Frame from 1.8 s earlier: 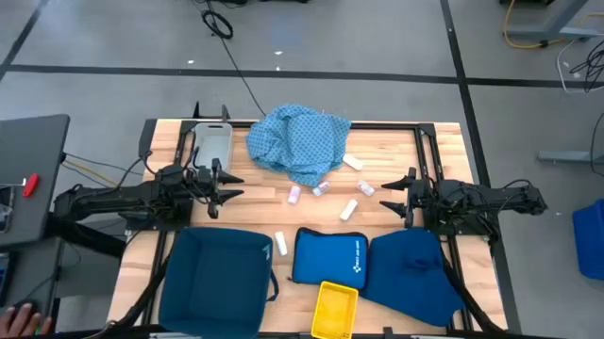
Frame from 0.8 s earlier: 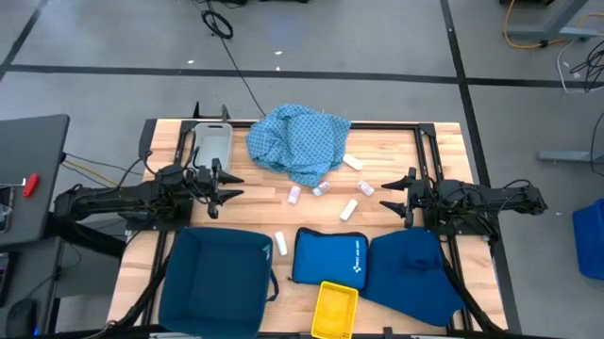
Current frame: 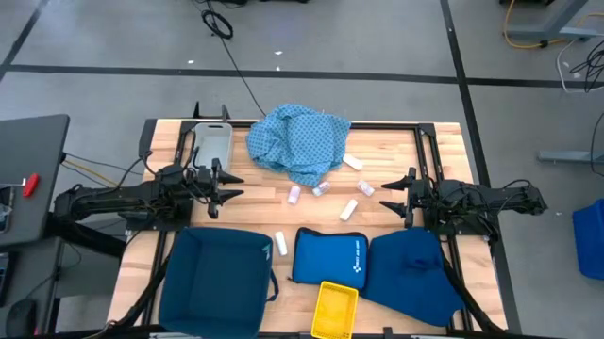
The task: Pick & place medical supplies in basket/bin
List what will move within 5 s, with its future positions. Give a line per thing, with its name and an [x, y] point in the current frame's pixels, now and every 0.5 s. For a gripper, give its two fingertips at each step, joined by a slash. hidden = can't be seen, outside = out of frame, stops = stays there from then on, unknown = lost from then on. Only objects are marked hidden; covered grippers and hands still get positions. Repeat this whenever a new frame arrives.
robot's left gripper: [244, 181]/[244, 191] [244, 181]/[244, 191] [244, 179]/[244, 189] [244, 179]/[244, 189] [243, 172]/[244, 182] [242, 170]/[243, 180] [245, 174]/[246, 184] [246, 174]/[247, 185] [251, 168]/[253, 177] [275, 167]/[277, 175] [287, 178]/[292, 187]
robot's right gripper: [379, 203]/[381, 187] [379, 203]/[381, 187] [379, 203]/[381, 187] [379, 203]/[381, 187] [380, 193]/[382, 180] [377, 198]/[379, 186] [370, 202]/[373, 188] [358, 197]/[363, 183] [346, 194]/[352, 179] [350, 194]/[356, 180] [352, 190]/[359, 176]

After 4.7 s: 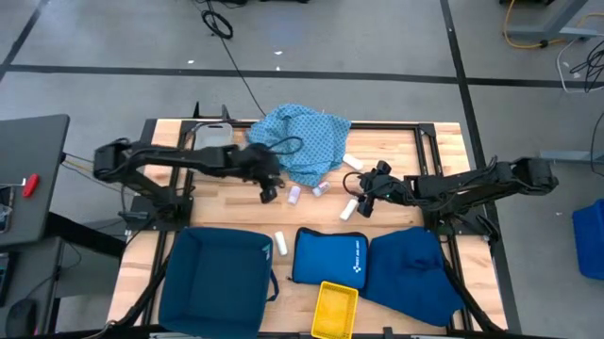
pink-labelled pill bottle: [294, 195] hidden hidden hidden hidden hidden [312, 192] [300, 180] [273, 158] [247, 147] [232, 143]
robot's left gripper: [280, 175]/[283, 183] [292, 182]/[299, 190] [291, 188]/[300, 195] [289, 189]/[299, 196] [289, 194]/[298, 201] [291, 194]/[296, 199] [309, 190]/[311, 198] [299, 175]/[301, 183] [270, 152]/[276, 158] [234, 138]/[243, 141] [229, 146]/[237, 148]

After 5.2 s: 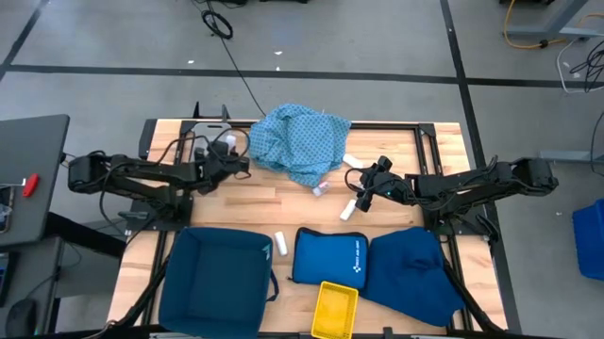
pink-labelled pill bottle: [229, 142] [224, 137] [223, 143] hidden hidden hidden hidden hidden hidden [216, 167] [216, 167]
robot's left gripper: [226, 145]/[235, 147] [219, 143]/[227, 144] [220, 150]/[228, 151] [220, 154]/[228, 156] [219, 153]/[229, 155] [220, 149]/[233, 152] [233, 140]/[245, 147] [278, 156]/[284, 165] [316, 177]/[319, 190] [325, 181]/[329, 195] [322, 179]/[327, 193]

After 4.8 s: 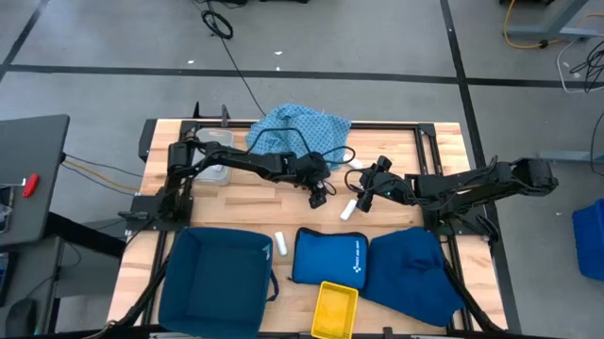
white-capped pill bottle: hidden hidden hidden hidden [333, 189] [307, 173] [280, 157] [264, 148] hidden hidden hidden
robot's left gripper: [323, 178]/[327, 192] [321, 181]/[325, 195] [322, 183]/[324, 191] [333, 189]/[335, 197] [342, 185]/[344, 193] [321, 175]/[322, 184] [296, 159]/[299, 166] [246, 137]/[255, 141] [226, 136]/[235, 138] [221, 144]/[229, 145] [220, 152]/[228, 153]

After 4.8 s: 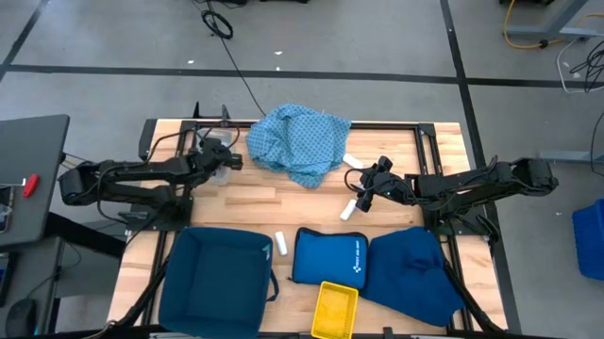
white-capped pill bottle: hidden hidden hidden hidden [365, 188] hidden hidden hidden hidden [320, 179] [312, 178]
robot's left gripper: [221, 149]/[229, 150] [220, 153]/[230, 155] [220, 145]/[231, 148] [257, 139]/[263, 148] [277, 154]/[279, 166] [284, 157]/[284, 170] [284, 157]/[284, 170] [284, 157]/[284, 170] [284, 157]/[284, 169] [284, 159]/[284, 174] [294, 161]/[292, 180]
robot's right gripper: [351, 185]/[358, 171] [351, 185]/[359, 171] [351, 185]/[359, 171] [358, 191]/[365, 178] [365, 195]/[373, 183] [367, 197]/[374, 185] [364, 196]/[369, 188] [363, 194]/[367, 188] [339, 188]/[342, 181] [318, 187]/[320, 178] [308, 184]/[309, 175]

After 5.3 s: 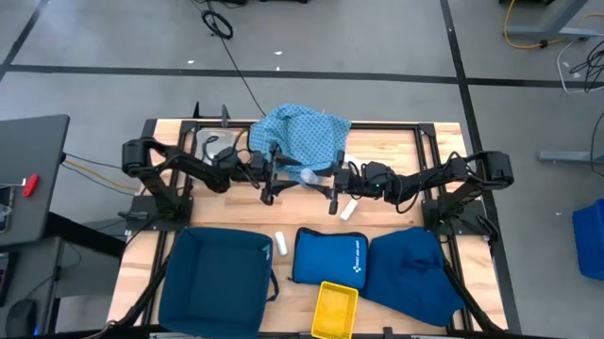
white-capped pill bottle: [310, 177] [310, 177] [310, 176] [310, 175] [308, 173] [303, 165] hidden hidden hidden hidden hidden
robot's left gripper: [302, 163]/[299, 181] [316, 165]/[312, 183] [320, 171]/[318, 181] [320, 170]/[319, 180] [320, 171]/[318, 180] [311, 160]/[310, 168] [294, 149]/[296, 157] [256, 141]/[261, 147] [229, 138]/[236, 143] [219, 142]/[226, 146] [219, 152]/[225, 157]
robot's right gripper: [306, 183]/[307, 174] [306, 184]/[307, 175] [306, 184]/[308, 175] [307, 183]/[308, 172] [308, 187]/[313, 168] [314, 191]/[319, 173] stops

